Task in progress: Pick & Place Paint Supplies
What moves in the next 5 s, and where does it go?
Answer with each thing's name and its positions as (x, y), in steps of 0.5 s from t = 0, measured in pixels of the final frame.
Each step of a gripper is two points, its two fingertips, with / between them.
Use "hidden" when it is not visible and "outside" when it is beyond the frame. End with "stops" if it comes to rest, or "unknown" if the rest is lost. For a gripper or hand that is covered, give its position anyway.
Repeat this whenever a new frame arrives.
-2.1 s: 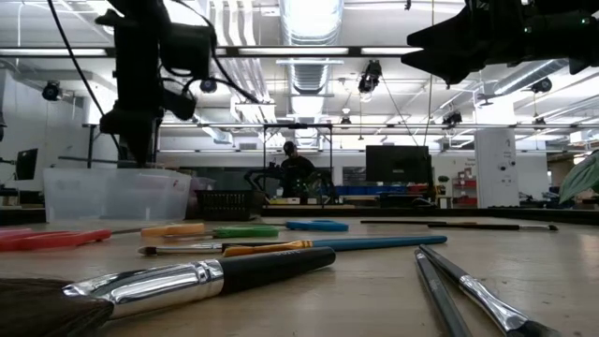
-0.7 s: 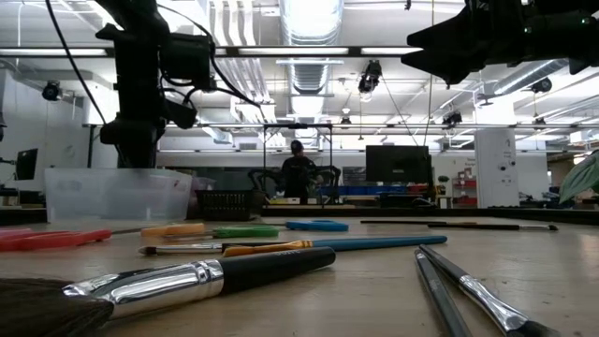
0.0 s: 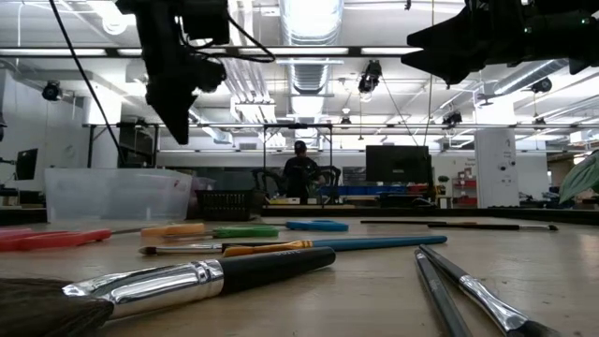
robot's left gripper: (184, 144)/(185, 144) (202, 102)/(198, 96) (127, 60)/(113, 45) (27, 114)/outside outside outside outside outside outside outside outside

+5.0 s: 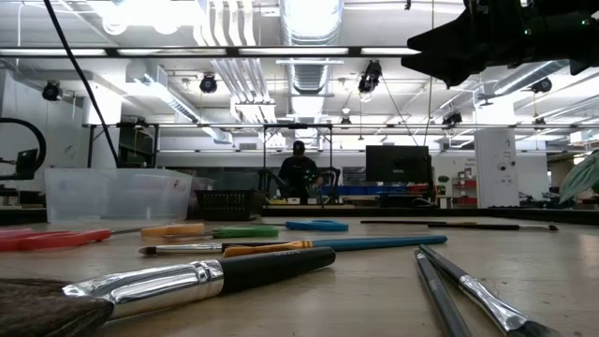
thin black paintbrush: hidden hidden hidden hidden (61, 67) (82, 70) (109, 95) hidden hidden hidden hidden
robot's left gripper: outside outside outside outside (81, 73)/(80, 72) (128, 76)/(127, 76) (138, 111)/(138, 112) (145, 157)/(145, 157) (146, 173)/(146, 173) (152, 179)/(152, 179) (153, 184)/(152, 184)

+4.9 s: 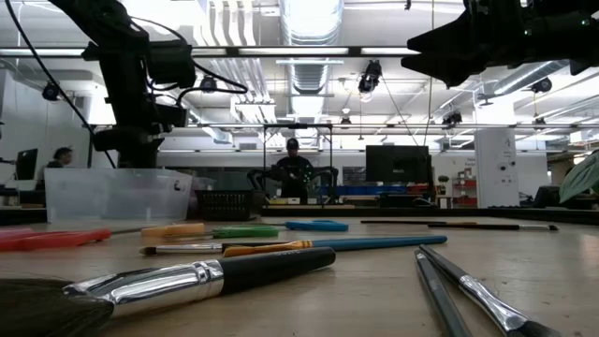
robot's left gripper: (152, 183)/(152, 183) (153, 183)/(151, 185) (159, 177)/(156, 179) (191, 129)/(192, 128) (229, 66)/(226, 62) (242, 75)/(240, 68) (264, 143)/(260, 125) (228, 167)/(212, 151) (217, 234)/(207, 242) (220, 242)/(215, 254) (218, 245)/(217, 248)

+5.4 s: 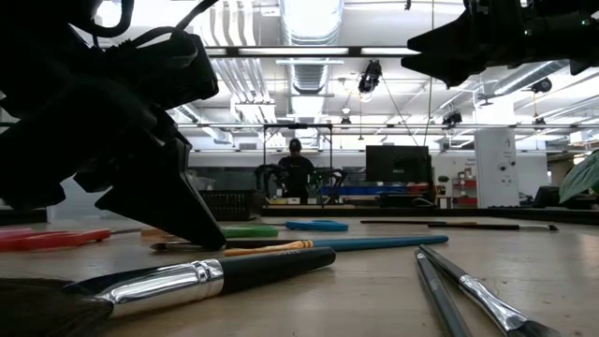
small black brush with silver ferrule: (227, 245) (218, 211) (208, 177) (188, 149) (161, 126) hidden hidden hidden hidden hidden hidden
robot's left gripper: (218, 245)/(218, 246) (218, 237)/(218, 238) (210, 180)/(210, 180) (174, 112)/(173, 112) (141, 108)/(141, 109) (124, 109)/(124, 109) (121, 120)/(121, 121) (121, 124)/(121, 124) (150, 110)/(150, 111) (194, 94)/(199, 91) (235, 96)/(240, 87)

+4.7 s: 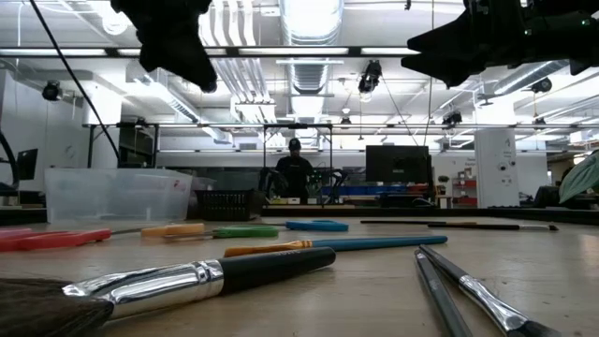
blue paintbrush with gold ferrule: (336, 244) (336, 244) (336, 244) (336, 244) (336, 244) (336, 244) (338, 243) (342, 243) (318, 227) (253, 160) (188, 119)
robot's left gripper: (212, 87)/(217, 81) (252, 104)/(257, 95) (308, 117)/(318, 106) (362, 168)/(381, 162) (353, 223)/(372, 227) (343, 244)/(362, 248) (348, 250)/(355, 252) (350, 251)/(352, 251) (338, 222)/(340, 222) (258, 152)/(258, 152) (197, 117)/(197, 117)

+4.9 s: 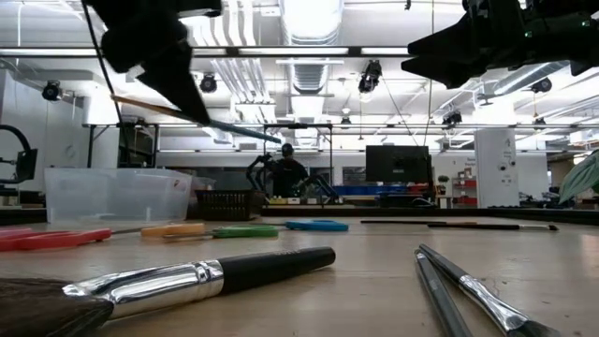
blue paintbrush with gold ferrule: (197, 119) (154, 118) (139, 128) (137, 138) (132, 147) (130, 149) (131, 150) (131, 150) hidden hidden hidden
robot's left gripper: (207, 119)/(207, 119) (162, 118)/(162, 118) (152, 132)/(152, 132) (145, 139)/(145, 140) (135, 147)/(136, 148) (139, 155)/(139, 155) (142, 156)/(142, 156) (142, 156)/(142, 157) (143, 156)/(140, 157) (148, 151)/(145, 151) (214, 102)/(216, 99)

